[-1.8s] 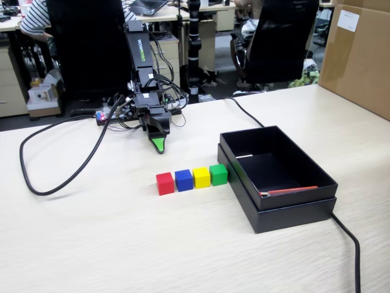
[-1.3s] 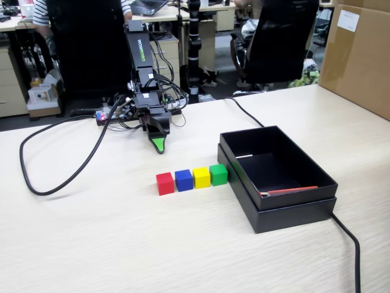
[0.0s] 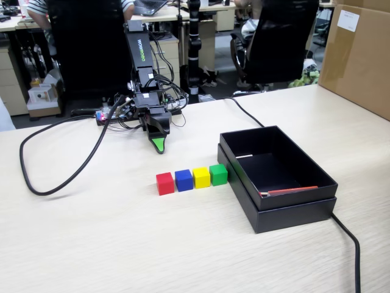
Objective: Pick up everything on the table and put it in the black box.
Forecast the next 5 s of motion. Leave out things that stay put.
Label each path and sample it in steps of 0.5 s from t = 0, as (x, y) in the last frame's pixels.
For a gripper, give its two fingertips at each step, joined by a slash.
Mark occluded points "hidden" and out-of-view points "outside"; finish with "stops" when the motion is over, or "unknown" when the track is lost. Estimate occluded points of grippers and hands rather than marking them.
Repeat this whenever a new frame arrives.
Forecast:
red cube: (165, 184) (165, 184) (165, 184) (165, 184) (165, 184) (165, 184) (165, 183) (217, 139) (246, 141) (250, 160) (251, 164)
black robot gripper: (161, 153)/(165, 137) (159, 151)/(164, 138) (158, 148)/(164, 140) (156, 145)/(163, 142) (157, 148)/(165, 154) (162, 178)/(168, 190) (163, 181)/(166, 191) (212, 138)/(222, 143) (239, 140)/(252, 145) (243, 156)/(259, 161) (241, 136)/(266, 134)

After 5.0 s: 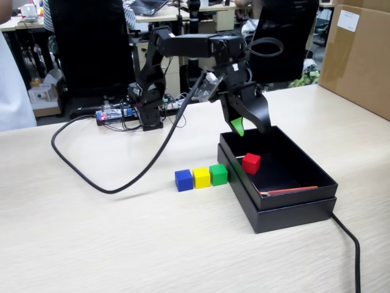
blue cube: (184, 180) (184, 180) (184, 180) (184, 180) (184, 174) (185, 159) (225, 144) (255, 141) (255, 149) stops
black robot gripper: (241, 136)/(266, 134) (203, 145)/(219, 151) (180, 159)/(187, 170) (180, 174)/(184, 187) (182, 173)/(186, 187) (181, 160)/(184, 171) (219, 146)/(229, 151) (246, 143)/(262, 145) (240, 145)/(257, 147) (229, 135)/(250, 132) (216, 143)/(235, 143)

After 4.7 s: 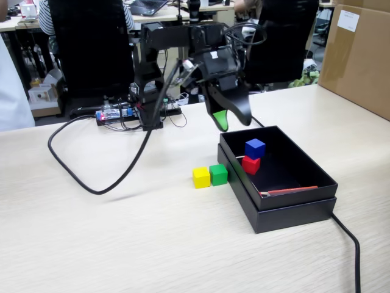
blue cube: (255, 149) (255, 149) (255, 149) (255, 149) (255, 149) (255, 149) hidden hidden hidden (261, 154) (261, 154)
yellow cube: (202, 178) (202, 178) (202, 178) (201, 177) (199, 173) (243, 126) (256, 151) (254, 165) (254, 172) stops
black robot gripper: (224, 131)/(247, 125) (210, 150)/(227, 154) (196, 169)/(207, 184) (196, 173)/(201, 186) (195, 174)/(196, 186) (234, 134)/(246, 136) (248, 155)/(261, 159) (246, 164)/(264, 166) (230, 155)/(252, 153) (208, 144)/(226, 142) (210, 156)/(222, 160)

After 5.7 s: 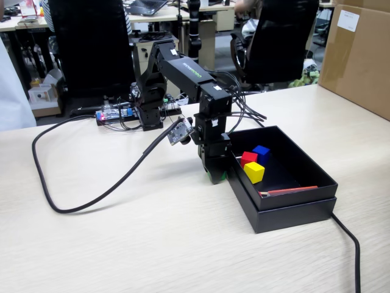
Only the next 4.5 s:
green cube: (217, 172) (221, 126) (251, 139) (251, 151) stops
black robot gripper: (212, 173)/(216, 184) (213, 132)/(223, 138) (244, 142)/(257, 148) (239, 153)/(260, 159) (200, 125)/(217, 118) (162, 132)/(167, 120) (155, 149)/(158, 139) (155, 151)/(160, 138) (154, 153)/(161, 136) (154, 154)/(161, 135)

